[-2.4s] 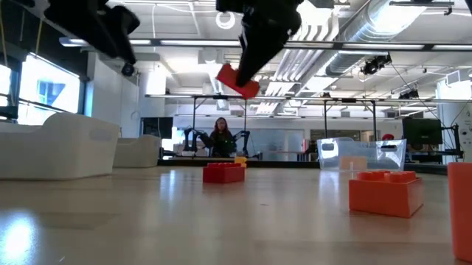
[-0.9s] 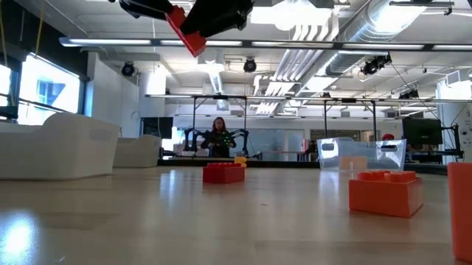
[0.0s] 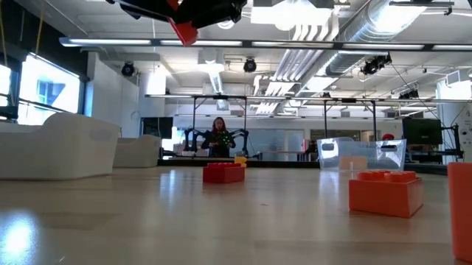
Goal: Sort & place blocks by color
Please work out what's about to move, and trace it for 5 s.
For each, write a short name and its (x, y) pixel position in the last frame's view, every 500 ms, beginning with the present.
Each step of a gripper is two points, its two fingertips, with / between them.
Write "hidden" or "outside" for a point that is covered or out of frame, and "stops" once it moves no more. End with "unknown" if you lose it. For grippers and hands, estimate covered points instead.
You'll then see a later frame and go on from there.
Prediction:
orange toy brick: (181, 21) (173, 41) (158, 69) (143, 98) (137, 111) (133, 121) (131, 135) hidden hidden hidden hidden
robot's left gripper: (178, 21)/(175, 17) (172, 37)/(169, 36) (151, 79)/(152, 82) (141, 96)/(144, 98) (134, 102)/(139, 103) (130, 119)/(135, 121) (129, 130)/(135, 131) (125, 130)/(134, 133) (124, 121)/(132, 122) (127, 106)/(133, 102) (130, 98)/(133, 92)
robot's right gripper: (175, 21)/(179, 26) (178, 25)/(186, 36) (186, 35)/(194, 44) (188, 35)/(188, 43) (190, 47)/(188, 54) (193, 71)/(187, 74) (205, 104)/(197, 106) (213, 112)/(202, 113) (224, 135)/(206, 132) (232, 151)/(211, 142) (240, 181)/(219, 171)

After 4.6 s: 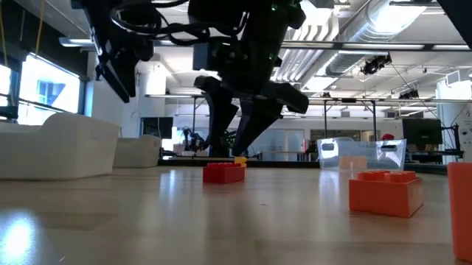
red toy brick: (223, 173) (223, 173) (226, 163) (228, 152) (230, 142) (220, 102) (210, 61) (201, 21) stops
robot's left gripper: (128, 101)/(133, 97) (130, 97)/(133, 92) (133, 96)/(136, 90) (136, 95)/(137, 89) (138, 95)/(139, 89) (145, 89)/(142, 83) (172, 63)/(164, 55) (187, 35)/(178, 24) (197, 15)/(189, 1) (201, 25)/(197, 19) (199, 25)/(195, 18)
robot's right gripper: (234, 156)/(213, 146) (241, 185)/(221, 175) (240, 184)/(234, 181) (244, 167)/(240, 165) (237, 148)/(235, 145) (234, 96)/(233, 95) (222, 48)/(225, 49) (202, 29)/(207, 30) (193, 18)/(199, 20) (195, 21)/(200, 24) (195, 23)/(200, 27)

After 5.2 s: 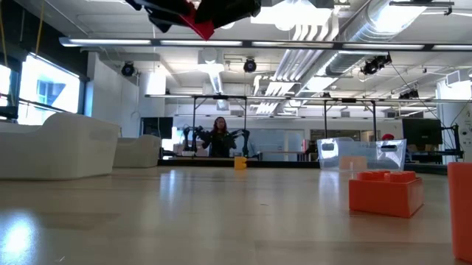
red toy brick: (197, 19) (156, 49) (94, 71) (66, 84) (61, 99) hidden hidden hidden hidden hidden hidden
orange toy brick: (386, 194) (386, 194) (386, 194) (386, 194) (386, 194) (386, 194) (385, 193) (380, 192) (319, 151) (249, 91) (218, 45)
robot's left gripper: (196, 25)/(191, 18) (158, 53)/(151, 47) (100, 76)/(90, 70) (71, 88)/(60, 84) (70, 101)/(60, 99) (72, 110)/(59, 108) (74, 112)/(58, 111) (74, 112)/(57, 111) (75, 106)/(58, 102) (131, 73)/(116, 64) (181, 34)/(169, 21)
robot's right gripper: (195, 21)/(201, 28) (213, 20)/(215, 39) (281, 28)/(266, 48) (350, 76)/(311, 89) (399, 117)/(342, 122) (417, 177)/(355, 164) (413, 192)/(354, 176) (402, 212)/(364, 199) (330, 166)/(317, 160) (245, 105)/(245, 103) (217, 51)/(221, 52)

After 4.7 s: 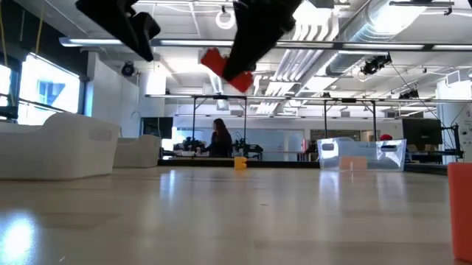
orange toy brick: (226, 70) (214, 33) (207, 27) (199, 24) (196, 22) (187, 43) (172, 73) (159, 94) (149, 110) (142, 121) (136, 132)
robot's left gripper: (151, 61)/(137, 51) (189, 24)/(178, 10) (194, 13)/outside (197, 19)/(189, 8) (196, 19)/(190, 12) (185, 34)/(179, 30) (178, 75)/(177, 75) (159, 94)/(161, 95) (145, 101)/(149, 102) (142, 120)/(146, 121) (135, 134)/(139, 135)
robot's right gripper: (227, 80)/(229, 80) (211, 39)/(216, 41) (201, 33)/(207, 35) (192, 26)/(199, 30) (189, 24)/(196, 29) (186, 24)/(198, 35) (228, 60)/(238, 68) (272, 81)/(278, 85) (343, 92)/(341, 90) (444, 66)/(413, 74) outside

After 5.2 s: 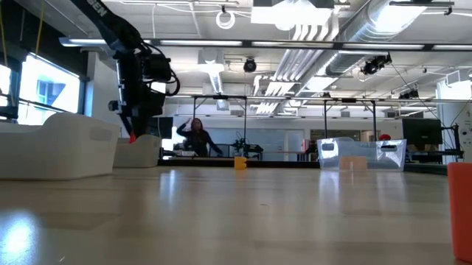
orange toy brick: (133, 138) (129, 139) (125, 142) (121, 144) stops
yellow toy block: hidden hidden hidden hidden hidden hidden (378, 82) (364, 81) (340, 79) (329, 82) (338, 95)
robot's left gripper: (134, 138)/(138, 140) (130, 138)/(135, 140) (114, 127)/(120, 131) (119, 129)/(125, 130) (127, 127)/(133, 124) (134, 104)/(140, 100) (140, 84)/(142, 78) (141, 76)/(140, 67) (139, 68)/(134, 56) (139, 62)/(132, 48) (145, 59)/(139, 47)
robot's right gripper: outside outside outside outside outside outside (437, 118)/(427, 113) (334, 78)/(334, 75) (317, 73)/(320, 70) (334, 90)/(336, 88) (338, 105)/(341, 104)

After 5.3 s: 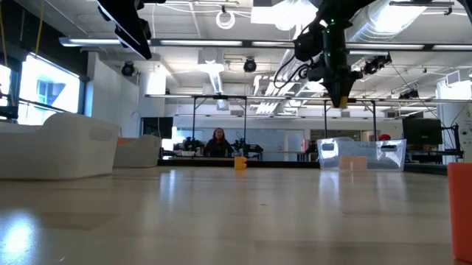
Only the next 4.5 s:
yellow toy block: (343, 102) (345, 115) (347, 128) (349, 142) (351, 158) (352, 164) stops
robot's left gripper: (150, 58)/(145, 46) (162, 56)/(159, 48) (161, 58)/(162, 50) (161, 59)/(163, 50) (162, 59)/(163, 52) (168, 67)/(170, 61) (169, 72)/(170, 67) stops
robot's right gripper: (337, 108)/(340, 108) (341, 121)/(343, 120) (341, 140)/(343, 140) (345, 143)/(350, 143) (350, 133)/(356, 133) (337, 96)/(344, 97) (334, 72)/(335, 76) (344, 38)/(334, 52) outside/(342, 13) (458, 4)/(383, 43)

